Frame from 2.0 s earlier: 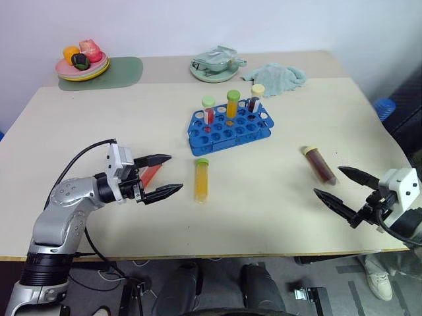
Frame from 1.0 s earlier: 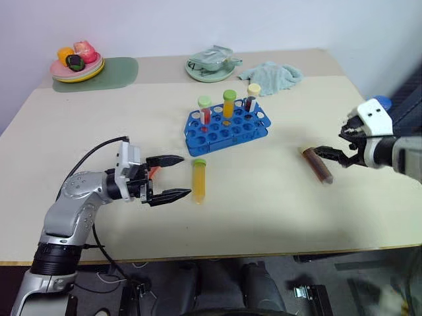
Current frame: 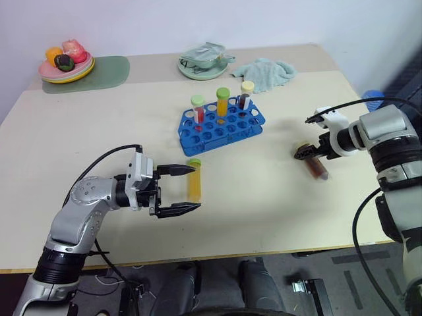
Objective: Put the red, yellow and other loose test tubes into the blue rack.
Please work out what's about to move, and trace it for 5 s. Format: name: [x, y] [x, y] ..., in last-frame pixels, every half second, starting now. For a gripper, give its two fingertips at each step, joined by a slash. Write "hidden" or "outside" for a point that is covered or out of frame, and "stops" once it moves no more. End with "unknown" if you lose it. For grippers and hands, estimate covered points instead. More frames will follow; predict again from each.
brown test tube with cream cap: [313, 161] [313, 158] [255, 105] [253, 104] [251, 102] [252, 102] [248, 107] [246, 112] [251, 114] [257, 114] [259, 114]
red test tube with light green cap: hidden hidden [140, 178] [136, 180] [132, 182] [132, 182] [132, 182] [133, 182] [136, 180] [140, 179] [143, 177]
left gripper: [196, 169]/[201, 205] [195, 171]/[201, 205] [190, 168]/[198, 201] [182, 161]/[194, 192] [174, 153]/[191, 182] [172, 153]/[189, 181] [169, 152]/[187, 179] [158, 142]/[183, 160] [179, 149]/[191, 153] [190, 158]/[200, 162] [190, 161]/[209, 164]
right gripper: [294, 157]/[307, 146] [297, 152]/[309, 143] [247, 92]/[263, 89] [246, 91]/[261, 89] [246, 90]/[260, 89] [247, 90]/[261, 91] [241, 96]/[260, 93] [236, 103]/[262, 91] [266, 174]/[279, 144] [278, 195]/[283, 158] [268, 186]/[271, 148]

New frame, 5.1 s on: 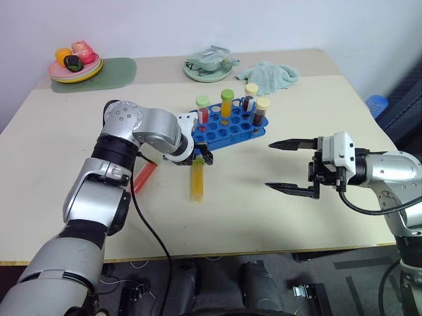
yellow test tube with green cap: [197, 180] [192, 179] [188, 177] [191, 176] [201, 168] [218, 143] [236, 118] [247, 102] [247, 107] [245, 109] [244, 110]
left gripper: [189, 161]/[211, 164] [185, 164]/[202, 167] [182, 165]/[195, 167] [186, 163]/[199, 165] [197, 152]/[210, 155] [216, 128]/[229, 132] [234, 104]/[248, 109] [245, 89]/[260, 94] [244, 95]/[259, 100] [243, 98]/[257, 102] [241, 99]/[255, 104]
right gripper: [265, 184]/[268, 145] [262, 182]/[266, 144] [259, 181]/[264, 143] [257, 178]/[261, 140] [257, 173]/[262, 136] [272, 158]/[286, 126] [287, 144]/[309, 116] [296, 137]/[324, 112] [300, 139]/[327, 114] [302, 145]/[329, 120] [304, 153]/[329, 129]

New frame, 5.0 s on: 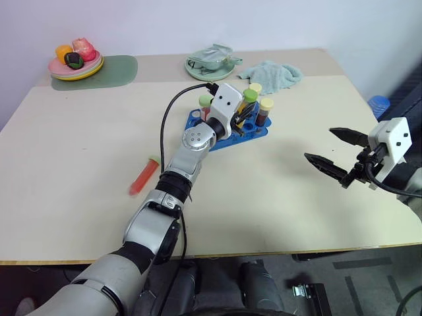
yellow test tube with green cap: [244, 110] [246, 111] [243, 118] [239, 124] [237, 124] [237, 124] [237, 124] [238, 124] [239, 124] [242, 124] [243, 124]
red test tube with light green cap: [144, 176] [144, 176] [144, 176] [144, 176] hidden [143, 177] [143, 177] [153, 157] [169, 122] [219, 107] [229, 117]
left gripper: [241, 99]/[255, 104] [243, 100]/[257, 105] [241, 109]/[255, 114] [214, 107]/[240, 122] [174, 116]/[192, 125] [143, 149]/[152, 159] [145, 159]/[154, 170] [156, 141]/[166, 149] [170, 109]/[183, 114] [216, 91]/[231, 98] [228, 103]/[241, 111]
right gripper: [304, 153]/[329, 129] [304, 159]/[328, 134] [305, 157]/[328, 132] [301, 156]/[324, 131] [290, 153]/[312, 128] [279, 153]/[300, 129] [278, 155]/[299, 130] [279, 153]/[300, 128] [279, 151]/[301, 126] [297, 153]/[320, 129] [305, 156]/[331, 132]

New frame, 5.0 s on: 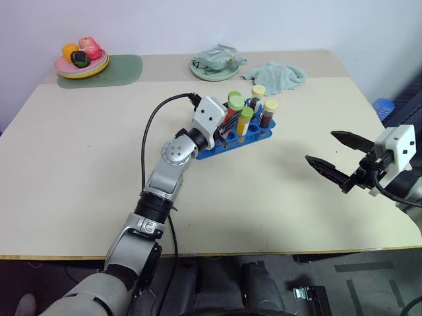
brown test tube with cream cap: [266, 117] [266, 117] [267, 117] [268, 117] [268, 117] [268, 117] [265, 122] [263, 130] [261, 135] [260, 138] [260, 139]
yellow test tube with green cap: [243, 124] [243, 124] [244, 125] [245, 125] [245, 125] [245, 125] [243, 129] [241, 137] [241, 141] [240, 144] [240, 145]
red test tube with light green cap: [229, 117] [225, 121] [223, 122] [223, 125] [222, 128] [221, 132] [219, 137] [219, 143] [219, 147] stops
left gripper: [228, 103]/[241, 111] [220, 110]/[234, 119] [219, 110]/[234, 119] [216, 111]/[233, 123] [208, 114]/[228, 129] [201, 117]/[223, 136] [197, 122]/[220, 142] [191, 132]/[215, 149] [179, 145]/[205, 159] [162, 162]/[189, 172] [151, 172]/[179, 180]
right gripper: [305, 156]/[331, 132] [304, 156]/[330, 132] [304, 155]/[329, 131] [301, 155]/[326, 131] [296, 155]/[320, 132] [290, 155]/[314, 133] [287, 158]/[311, 137] [285, 163]/[308, 145] [280, 170]/[306, 155] [277, 179]/[306, 168] [277, 184]/[307, 176]

